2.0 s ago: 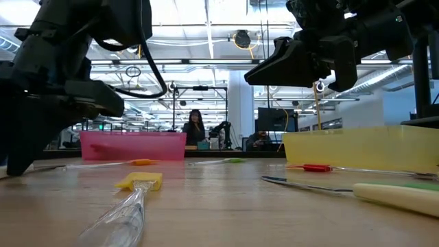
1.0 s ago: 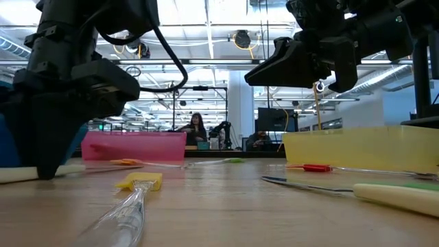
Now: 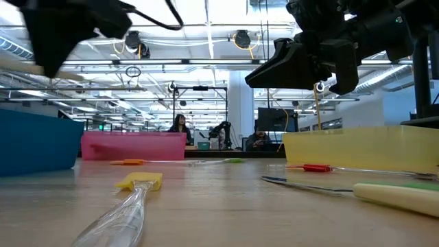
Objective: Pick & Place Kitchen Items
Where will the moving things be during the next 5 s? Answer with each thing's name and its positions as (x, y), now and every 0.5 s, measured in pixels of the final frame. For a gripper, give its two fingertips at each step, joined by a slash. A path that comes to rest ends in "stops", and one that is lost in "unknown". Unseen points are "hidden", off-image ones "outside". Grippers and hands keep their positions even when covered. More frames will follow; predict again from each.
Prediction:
cream-handled knife: (45, 71) (24, 56) hidden hidden hidden hidden hidden hidden hidden hidden hidden
cream-handled knife: (425, 176) (425, 176) (425, 176) (425, 176) (425, 176) (425, 176) (425, 176) (425, 176) (425, 176) (413, 168) (351, 129)
robot's left gripper: (35, 75)/(40, 77) outside outside outside (87, 80)/(101, 72) (131, 65)/(140, 60) (143, 68)/(152, 68) (149, 77)/(160, 78) (160, 82)/(171, 81) (162, 81)/(172, 80) (161, 76)/(170, 74)
robot's right gripper: (251, 81)/(249, 80) (250, 80)/(248, 78) (250, 80)/(248, 79) (250, 80)/(248, 78) (251, 81)/(249, 80) (251, 80)/(248, 80) (318, 110)/(300, 104) outside/(416, 104) outside outside (336, 124)/(324, 121)

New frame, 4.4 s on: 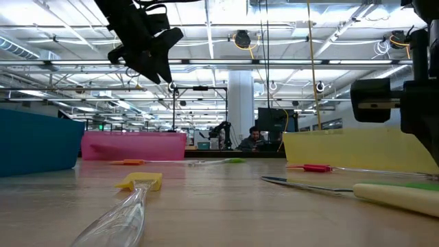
cream-handled knife: (425, 176) (364, 137) (302, 97) (241, 58) (216, 62) (219, 67) (227, 76) (237, 91) (243, 101) stops
robot's left gripper: (162, 82)/(172, 80) (163, 76)/(172, 74) (165, 82)/(172, 77) (192, 26)/(191, 11) (205, 37)/(204, 24) (199, 39)/(197, 27) (185, 47)/(182, 36) (169, 91)/(169, 83) outside outside (201, 10)/(197, 3)
robot's right gripper: outside (369, 143)/(353, 139) (253, 56)/(253, 56) (231, 43)/(232, 45) (197, 39)/(198, 40) (200, 44)/(201, 45) (213, 58)/(214, 57) (220, 77)/(221, 75) (227, 85)/(229, 83) (229, 92)/(231, 89) (230, 92)/(232, 90)

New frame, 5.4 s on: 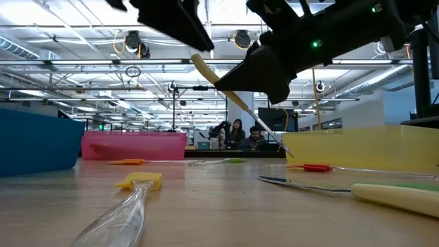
cream-handled knife: (237, 102) (238, 103) (232, 105) (225, 107) (219, 110) (159, 87) (74, 83) (29, 85) (29, 84) hidden (19, 98)
blue plastic bin: (38, 142) (38, 142) (38, 142) (38, 142) (38, 142) (38, 142) (34, 142) (25, 143) (23, 143) (24, 143) (27, 143)
robot's left gripper: (214, 50)/(207, 50) (218, 73)/(215, 75) (212, 82)/(211, 83) (213, 81)/(212, 82) (194, 85)/(192, 87) (139, 52)/(139, 52) (40, 58)/(39, 59) (17, 44)/(17, 42) outside outside outside
robot's right gripper: (222, 87)/(224, 85) (223, 89)/(225, 87) (223, 89)/(225, 87) (222, 91)/(225, 87) (224, 96)/(229, 90) (224, 96)/(229, 90) (224, 96)/(229, 91) (223, 96)/(229, 91) (223, 97)/(229, 91) (216, 100)/(219, 96) (213, 104)/(217, 99)

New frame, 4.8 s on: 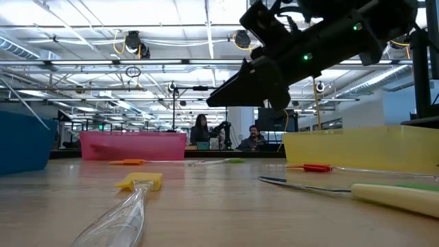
blue plastic bin: (25, 143) (28, 143) (31, 143) stops
robot's left gripper: outside outside outside outside outside outside (88, 67)/(92, 56) (152, 30)/(152, 22) (184, 34)/(186, 33) (188, 54)/(192, 54) (190, 60)/(195, 59)
robot's right gripper: (213, 103)/(217, 98) (213, 105)/(216, 100) (206, 105)/(208, 101) (206, 105)/(208, 102) (206, 105)/(208, 102) (204, 101)/(206, 98) (227, 29)/(224, 35) outside/(240, 1) outside (360, 42)/(361, 82) (418, 56)/(408, 85)

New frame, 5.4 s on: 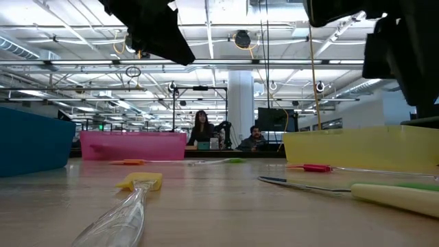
cream-handled knife: (368, 193) (368, 193) (366, 192) (343, 189) (288, 175) (271, 172) (270, 172) (270, 172) (270, 172) (248, 142) (246, 75)
green spatula with clear handle: (413, 187) (413, 187) (401, 185) (418, 188) (398, 209) stops
robot's left gripper: (190, 62)/(195, 59) (187, 58)/(192, 52) (184, 53)/(189, 47) (185, 53)/(189, 48) (186, 56)/(191, 52) (184, 70)/(189, 66) (169, 53)/(170, 45) (169, 54)/(170, 46) (169, 53)/(170, 45) (171, 52)/(172, 45) (164, 40)/(164, 34)
robot's right gripper: (431, 75)/(420, 98) (419, 84)/(404, 107) outside/(425, 194) (354, 199)/(349, 195) (292, 175)/(290, 170) (273, 164)/(273, 164) (263, 156)/(262, 154) (280, 165)/(277, 158) (301, 196)/(300, 193) (263, 146)/(263, 146) (252, 77)/(254, 78)

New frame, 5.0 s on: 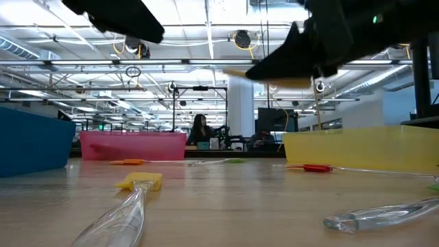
cream-handled knife: (246, 75) (302, 3) (296, 5) (274, 10) hidden (252, 2) (231, 2) (223, 1) hidden hidden hidden
robot's left gripper: (164, 40)/(164, 34) outside (89, 59)/(83, 55) outside outside (135, 23)/(133, 19) outside outside outside outside outside
robot's right gripper: (252, 77)/(254, 78) outside outside/(270, 2) outside/(259, 6) outside outside outside outside outside outside outside

